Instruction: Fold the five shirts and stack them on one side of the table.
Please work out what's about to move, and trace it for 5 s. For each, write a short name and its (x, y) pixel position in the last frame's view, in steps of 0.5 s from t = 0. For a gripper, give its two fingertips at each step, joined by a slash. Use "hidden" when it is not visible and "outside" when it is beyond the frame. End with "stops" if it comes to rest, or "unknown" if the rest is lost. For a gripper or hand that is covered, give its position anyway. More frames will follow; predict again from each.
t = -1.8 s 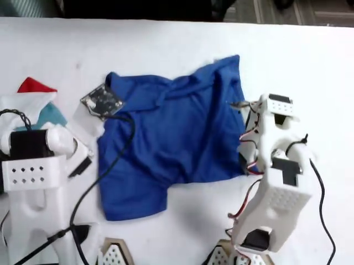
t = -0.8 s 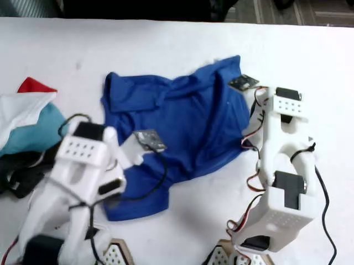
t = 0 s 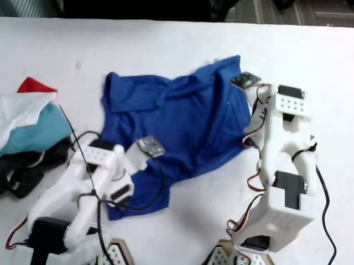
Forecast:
blue T-shirt: (168, 134) (170, 126) (178, 99) (180, 99) (180, 106) (179, 130) (173, 161) (166, 155) (167, 139) (168, 123) (169, 123)
left gripper: (122, 210)/(116, 206) (116, 185)/(111, 183) (95, 121)/(91, 122) (63, 92)/(58, 94) (29, 73)/(23, 75) (6, 92)/(1, 94) (21, 119)/(17, 122) (57, 88)/(51, 90) (78, 78)/(72, 79) (98, 69)/(93, 68) (108, 88)/(103, 87)
right gripper: (251, 145)/(256, 146) (256, 135)/(262, 136) (269, 107)/(274, 109) (296, 97)/(302, 99) (328, 92)/(334, 94) (346, 107)/(352, 110) (319, 142)/(326, 143) (278, 139)/(283, 140) (265, 110)/(270, 112) (251, 82)/(257, 83) (248, 89)/(253, 90)

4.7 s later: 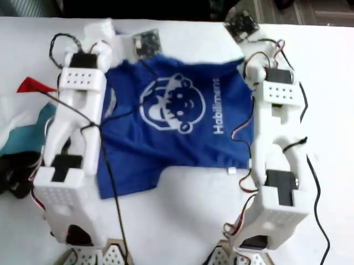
blue T-shirt: (169, 117) (170, 126) (171, 135) (172, 141) stops
left gripper: (107, 65)/(101, 64) (109, 104)/(104, 102) (111, 142)/(106, 140) (115, 169)/(109, 167) (117, 174)/(109, 171) (117, 173)/(105, 169) (115, 168)/(100, 163) (92, 152)/(76, 152) (70, 153)/(57, 154) (63, 162)/(51, 161) (91, 135)/(76, 135)
right gripper: (246, 71)/(252, 72) (249, 101)/(255, 102) (252, 132)/(258, 133) (254, 149)/(262, 150) (256, 145)/(267, 146) (256, 141)/(269, 142) (258, 138)/(273, 140) (243, 143)/(258, 143) (225, 151)/(242, 149) (223, 145)/(240, 142) (236, 125)/(252, 124)

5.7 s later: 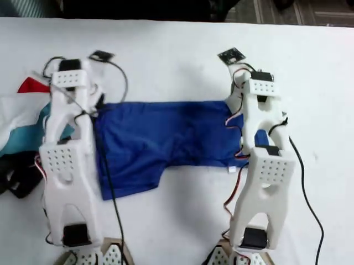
left gripper: (100, 112)/(91, 112) (95, 102)/(82, 104) (32, 116)/(19, 122) outside outside outside outside outside outside outside outside
right gripper: (240, 114)/(256, 115) (238, 117)/(254, 118) (203, 135)/(218, 130) (177, 150)/(189, 143) (152, 166)/(162, 156) (131, 177)/(138, 166) (123, 176)/(131, 164) (118, 166)/(126, 155) (127, 174)/(134, 162) (121, 189)/(127, 176) (126, 188)/(130, 181)

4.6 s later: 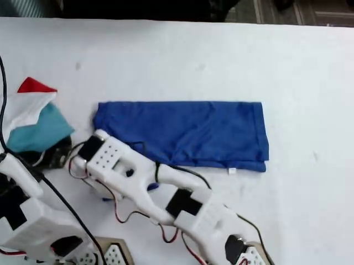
right gripper: (119, 192)/(125, 179) (128, 187)/(132, 181) (127, 163)/(131, 159) (134, 139)/(138, 136) (139, 122)/(144, 118) (137, 123)/(145, 117) (131, 142)/(139, 134) (131, 142)/(136, 136) (141, 119)/(147, 114) (142, 125)/(150, 118) (144, 130)/(153, 122)

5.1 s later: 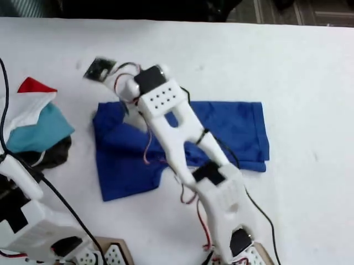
blue T-shirt: (173, 141) (173, 141) (174, 140) (178, 139) (182, 135) stops
right gripper: (144, 131)/(154, 123) (126, 201)/(132, 188) (122, 194)/(126, 187) (126, 177)/(129, 172) (134, 148)/(137, 144) (141, 131)/(145, 128) (162, 132)/(170, 128) (183, 133)/(194, 129) (206, 134)/(220, 129) (239, 134)/(256, 133) (241, 143)/(257, 143)

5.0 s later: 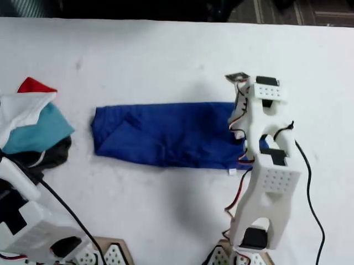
blue T-shirt: (182, 135) (182, 135) (203, 136) (228, 137) (214, 136) (195, 136) (187, 136) (187, 136) stops
right gripper: (241, 143)/(257, 143) (246, 143)/(254, 143) (264, 139)/(270, 140) (286, 135)/(291, 137) (241, 132)/(246, 132) (191, 133)/(196, 131) (173, 135)/(180, 132) (175, 133)/(185, 127) (176, 136)/(187, 129) (177, 138)/(188, 132) (178, 140)/(189, 134)

